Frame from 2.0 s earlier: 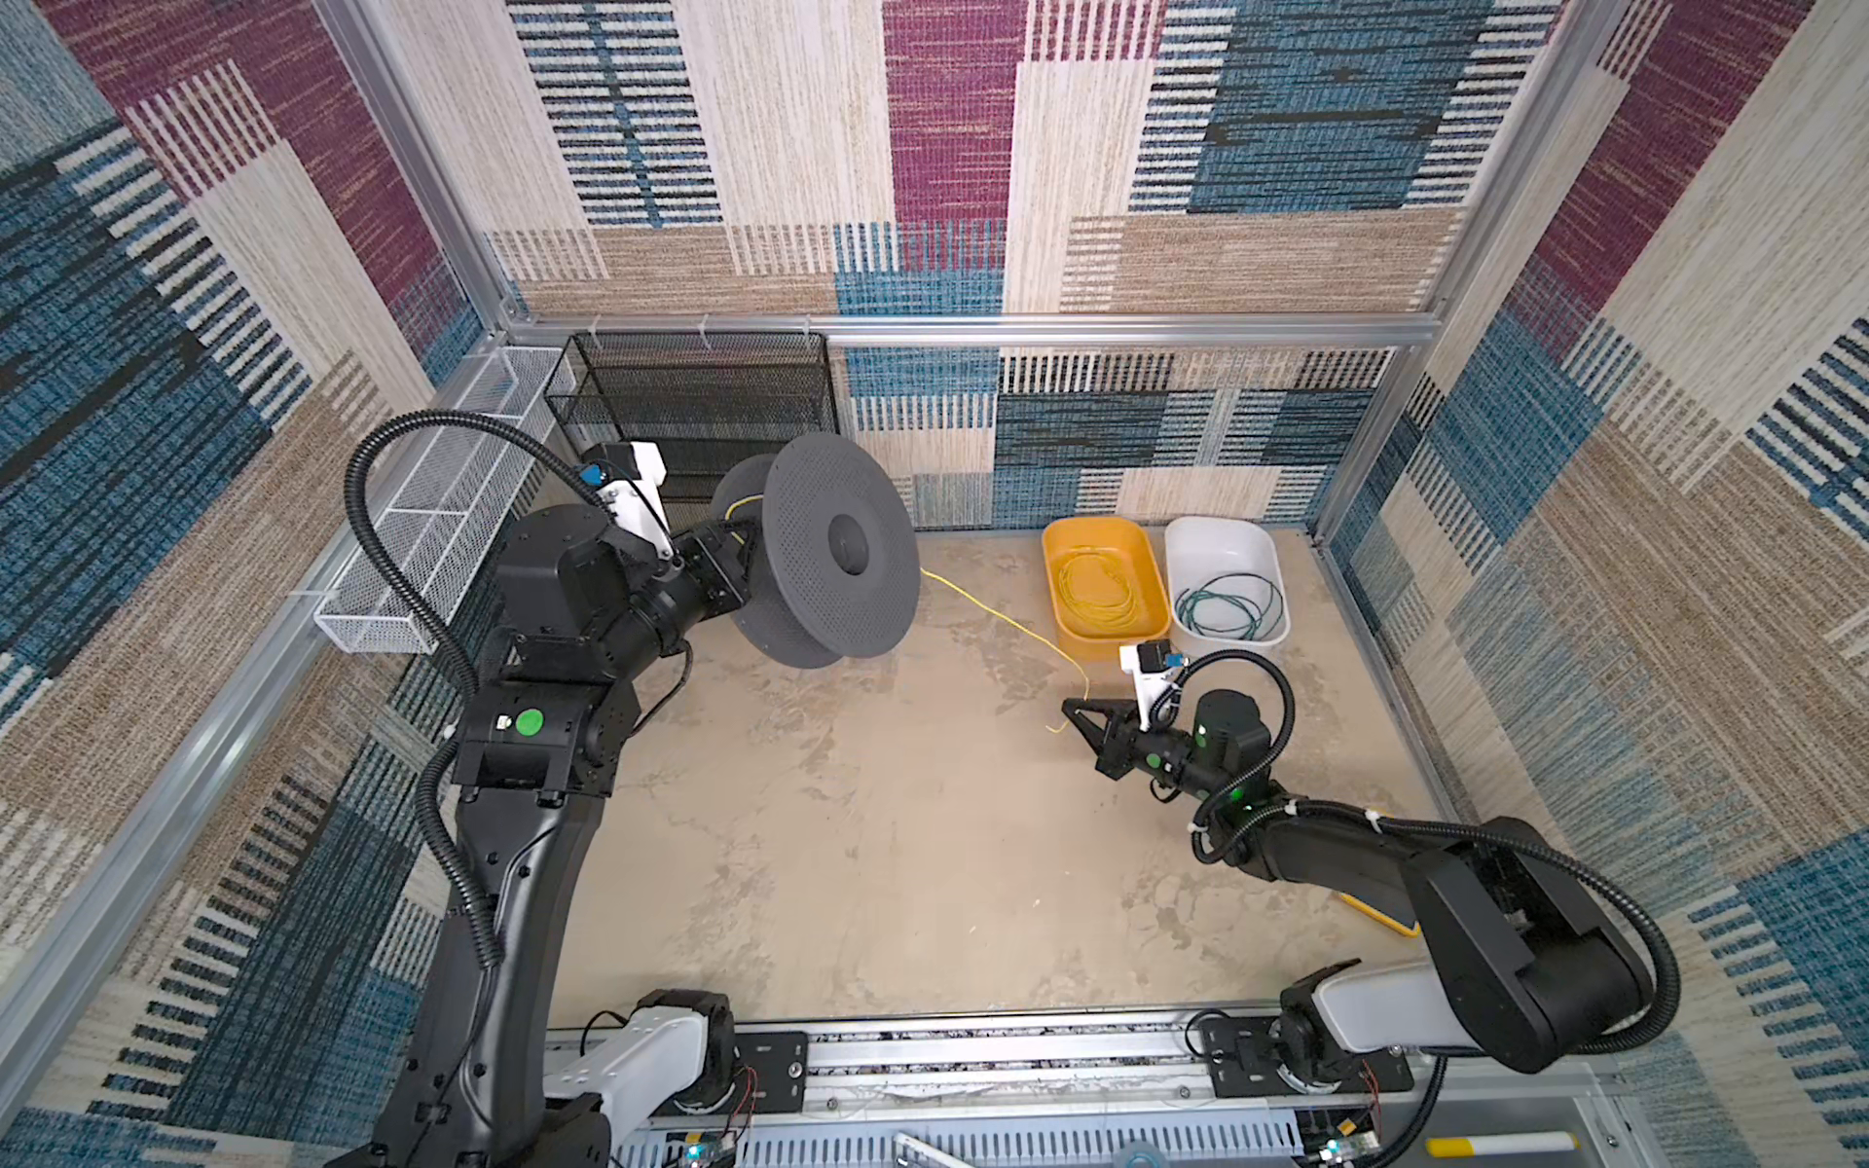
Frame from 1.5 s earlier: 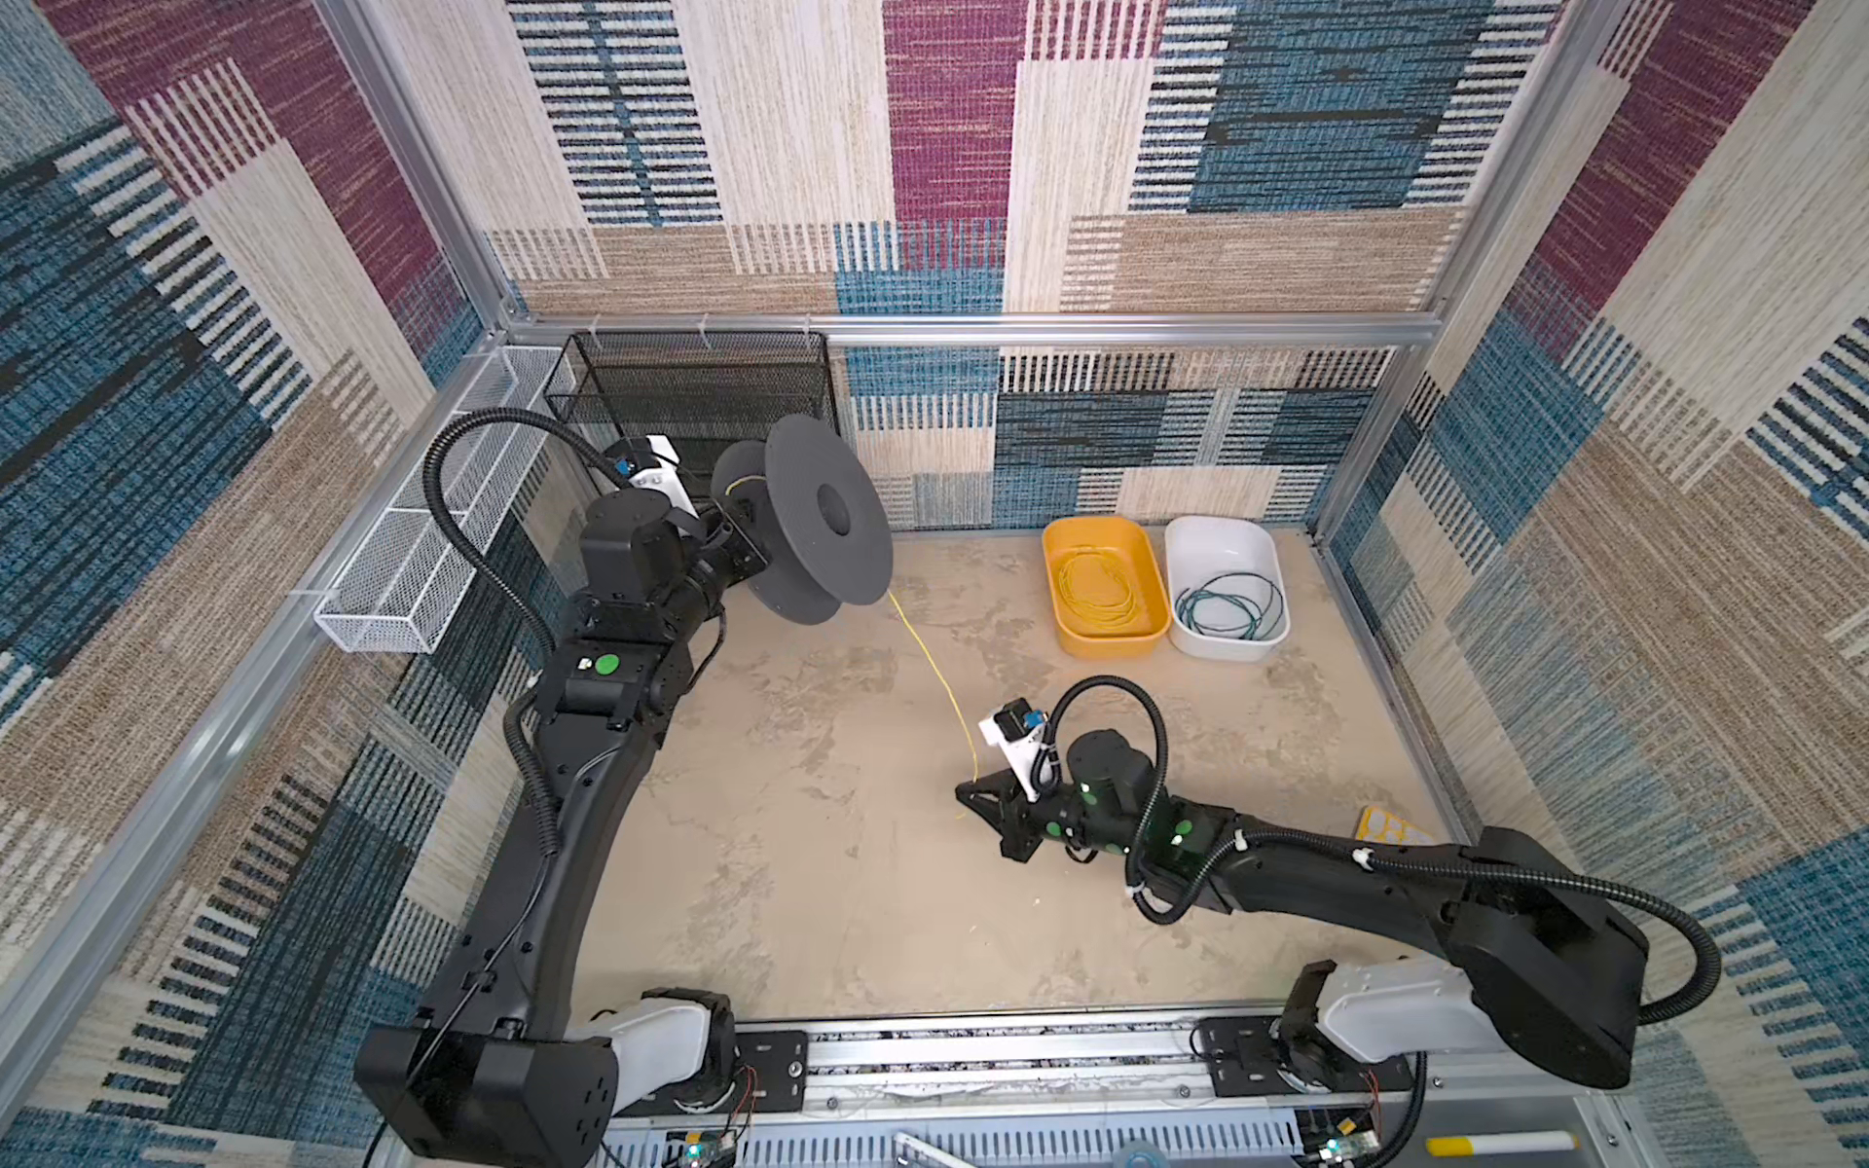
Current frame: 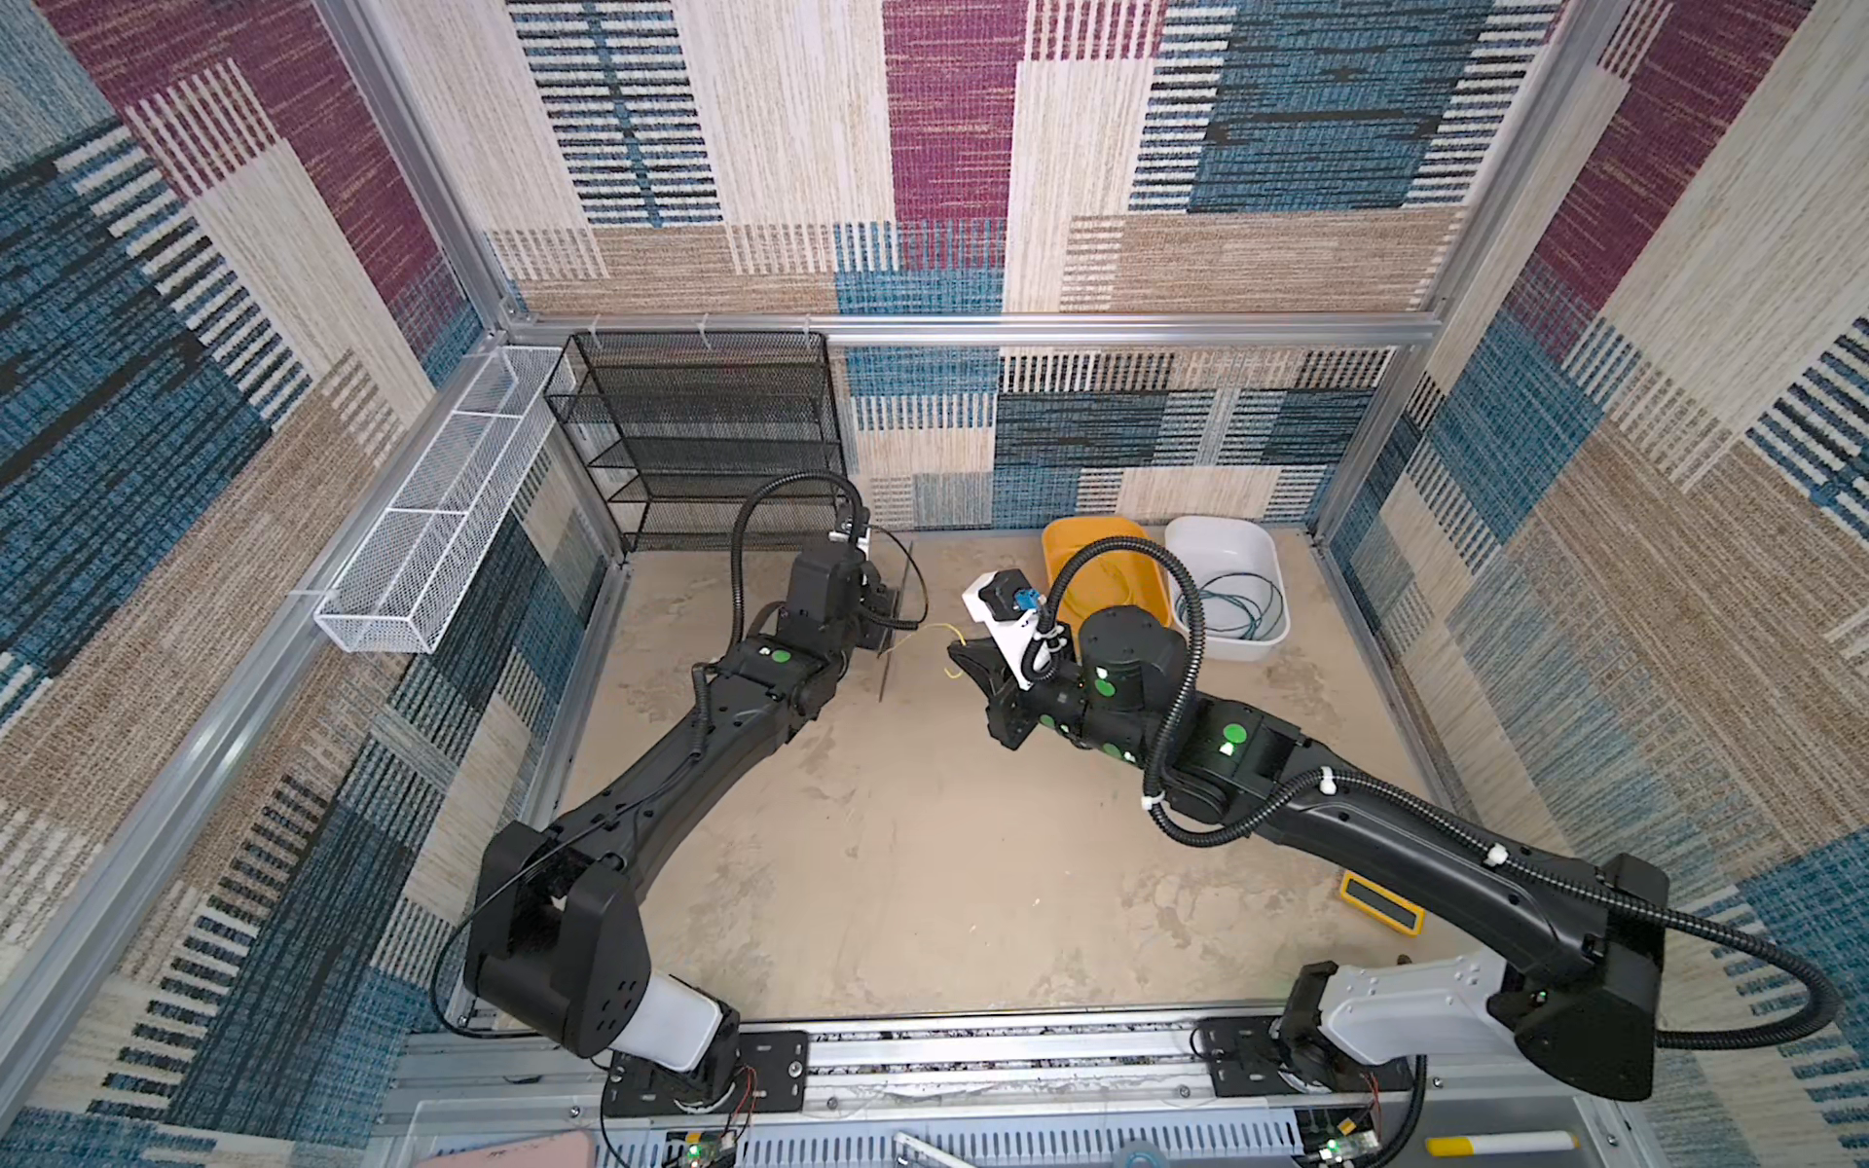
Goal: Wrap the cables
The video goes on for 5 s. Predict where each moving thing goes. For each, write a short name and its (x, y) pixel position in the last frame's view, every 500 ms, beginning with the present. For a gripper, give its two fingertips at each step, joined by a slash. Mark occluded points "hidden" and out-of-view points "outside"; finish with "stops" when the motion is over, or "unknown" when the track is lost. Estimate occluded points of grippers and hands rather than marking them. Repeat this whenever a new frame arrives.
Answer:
grey spool: (867, 622) (847, 672) (859, 701) (867, 683) (870, 649) (868, 668) (865, 693) (862, 710) (868, 701) (877, 683) (883, 667)
yellow cable: (891, 622) (897, 622) (917, 660) (867, 648) (858, 626) (853, 648) (853, 675) (853, 694) (860, 693) (867, 679) (871, 664)
robot's left gripper: (847, 580)/(851, 581) (837, 625)/(841, 627) (847, 658)/(851, 661) (836, 629)/(841, 631) (825, 593)/(829, 593) (815, 625)/(819, 623) (812, 650)/(815, 648) (810, 673)/(814, 671) (816, 665)/(820, 664) (816, 658)/(819, 656) (820, 638)/(822, 637)
robot's right gripper: (952, 648)/(955, 645) (977, 566)/(980, 564) (987, 591)/(989, 589) (968, 653)/(970, 651) (934, 706)/(935, 704) (917, 757)/(919, 755) (908, 773)/(910, 771) (899, 801)/(900, 800) (898, 793)/(899, 793) (902, 774)/(903, 774) (901, 771)/(902, 771)

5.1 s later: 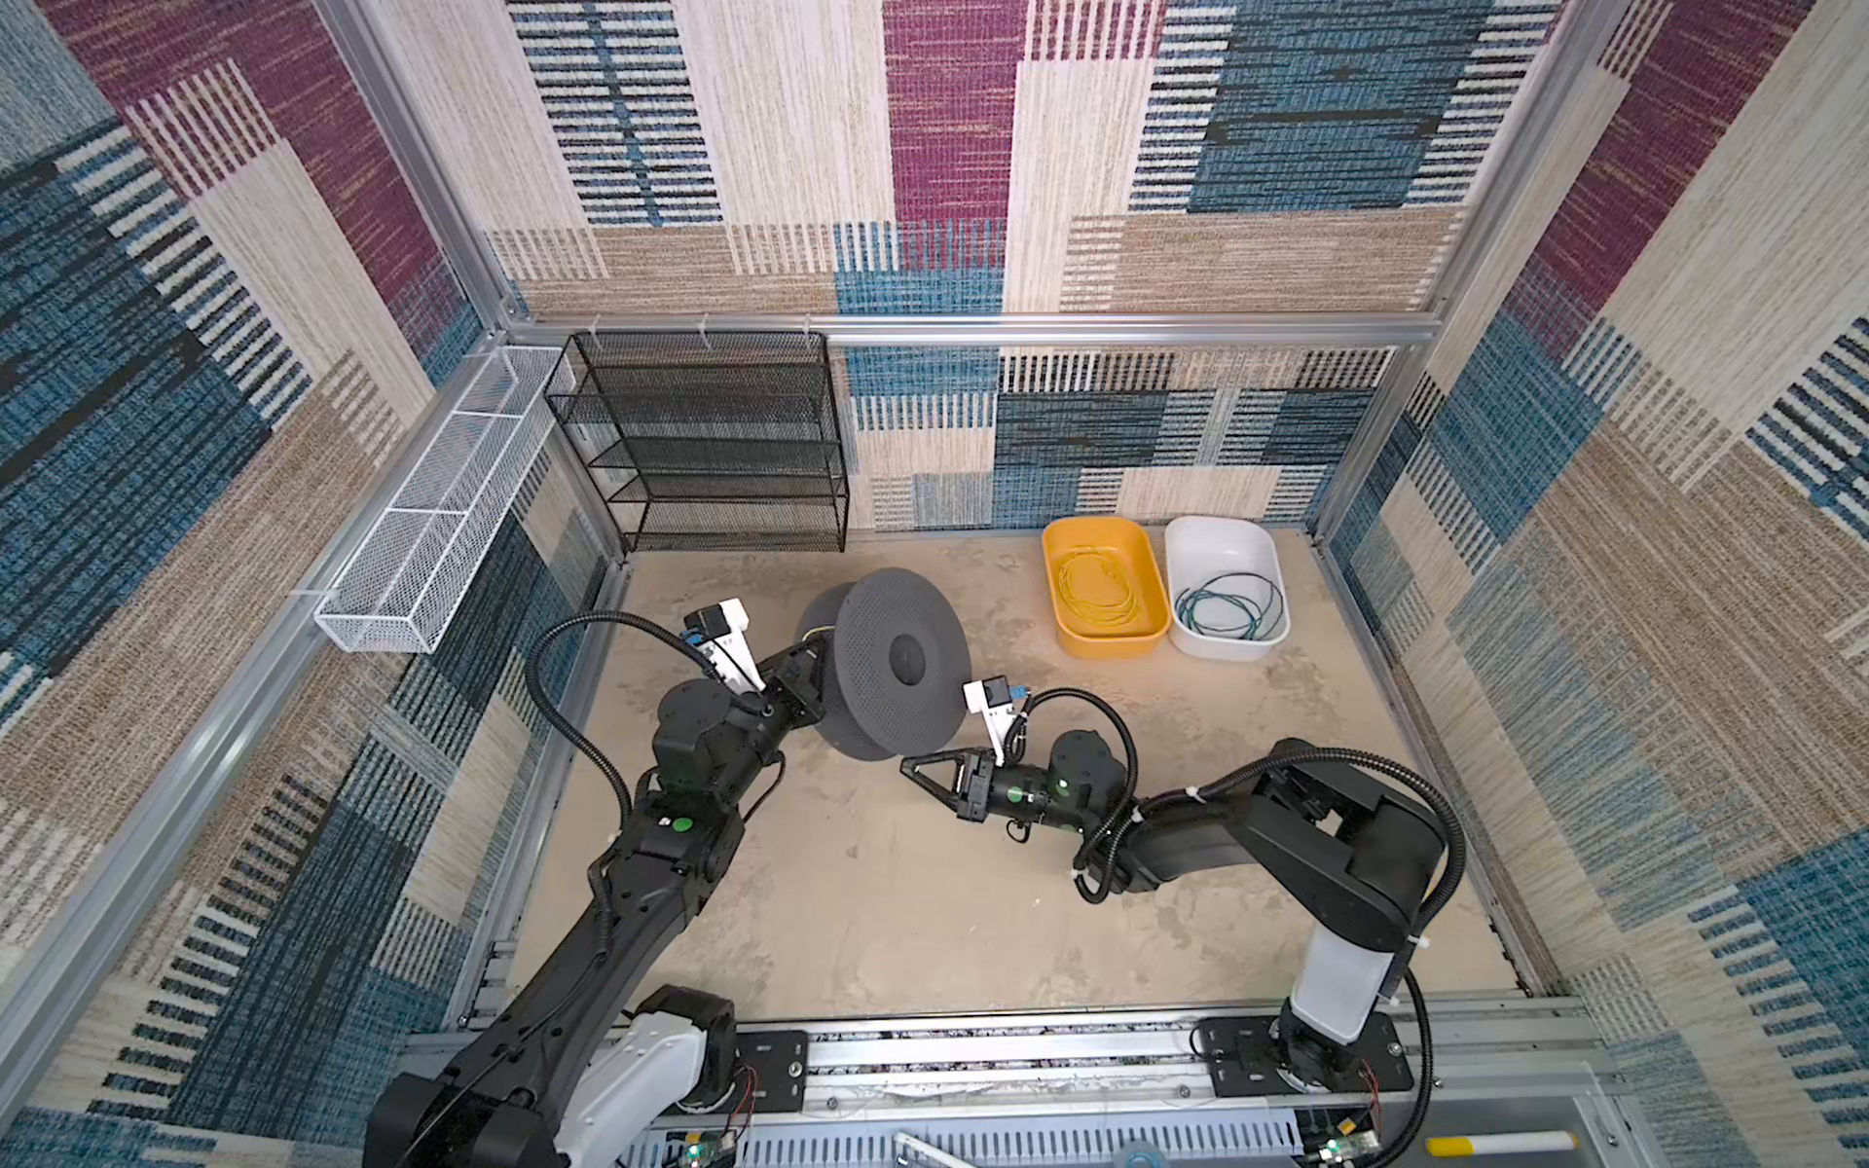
grey spool: (882, 666) (887, 648) (893, 634) (894, 636) (896, 632) (915, 649) (940, 669) (978, 722) (993, 747) (985, 745) (1014, 747)
yellow cable: (870, 663) (875, 649) (881, 635) (884, 639) (887, 632) (904, 647) (929, 666) hidden hidden hidden hidden
robot's left gripper: (819, 637)/(821, 636) (820, 632)/(823, 631) (827, 626)/(829, 625) (828, 629)/(831, 628) (834, 624)/(836, 623) (857, 643)/(860, 643) (870, 637)/(873, 636) (932, 689)/(934, 688) (951, 704)/(953, 703) (931, 722)/(940, 719) (897, 747)/(916, 742)
robot's right gripper: (901, 770)/(902, 769) (887, 747)/(888, 747) (889, 734)/(889, 734) (893, 738)/(893, 738) (897, 728)/(897, 728) (908, 783)/(908, 781) (988, 824)/(1000, 811) (1099, 741)/(1130, 745) (1110, 727)/(1142, 734) stops

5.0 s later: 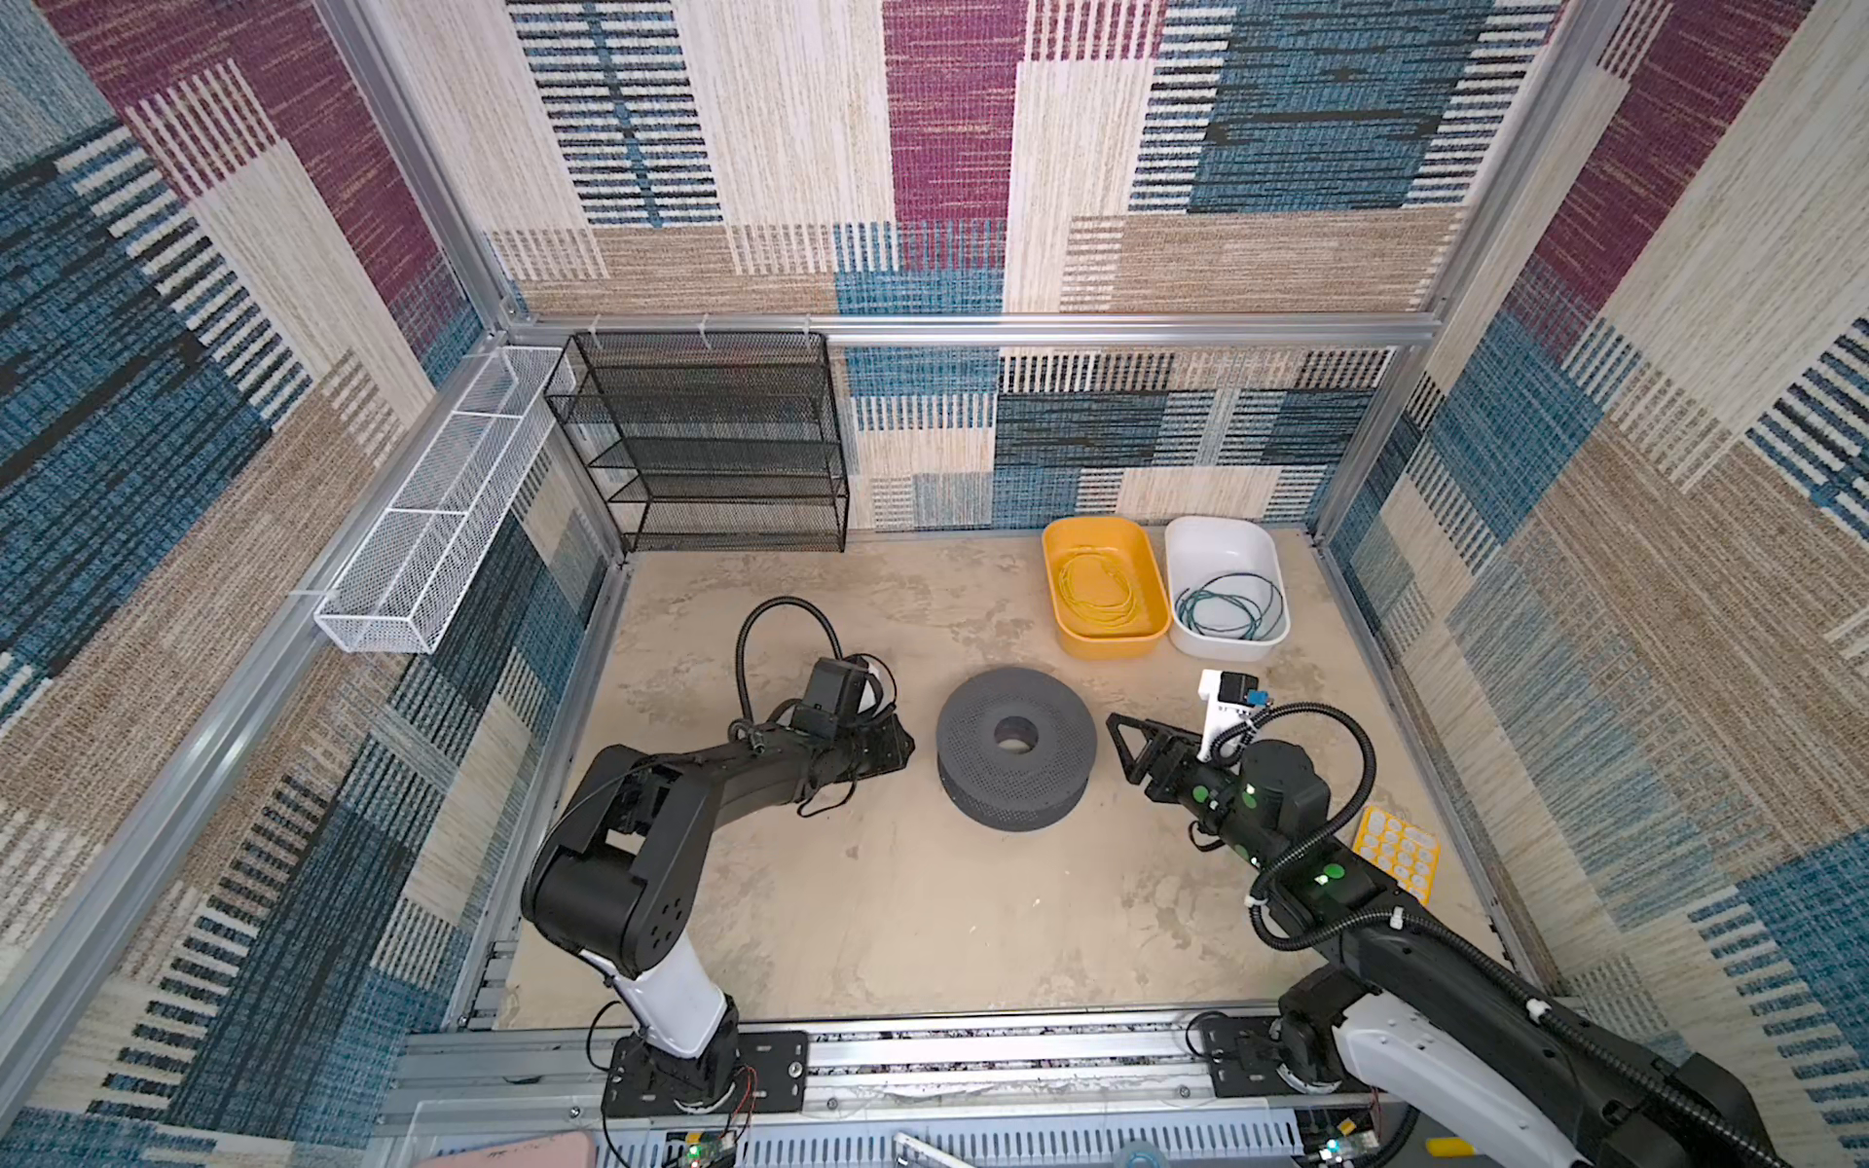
robot's left gripper: (894, 750)/(914, 745) (773, 642)/(856, 631) (717, 705)/(803, 701) (699, 730)/(776, 729) (706, 703)/(781, 702) stops
robot's right gripper: (1110, 719)/(1143, 725) (1105, 621)/(1162, 619) (1137, 656)/(1220, 639) (1177, 692)/(1259, 679) (1184, 708)/(1264, 698) (1200, 677)/(1280, 673) stops

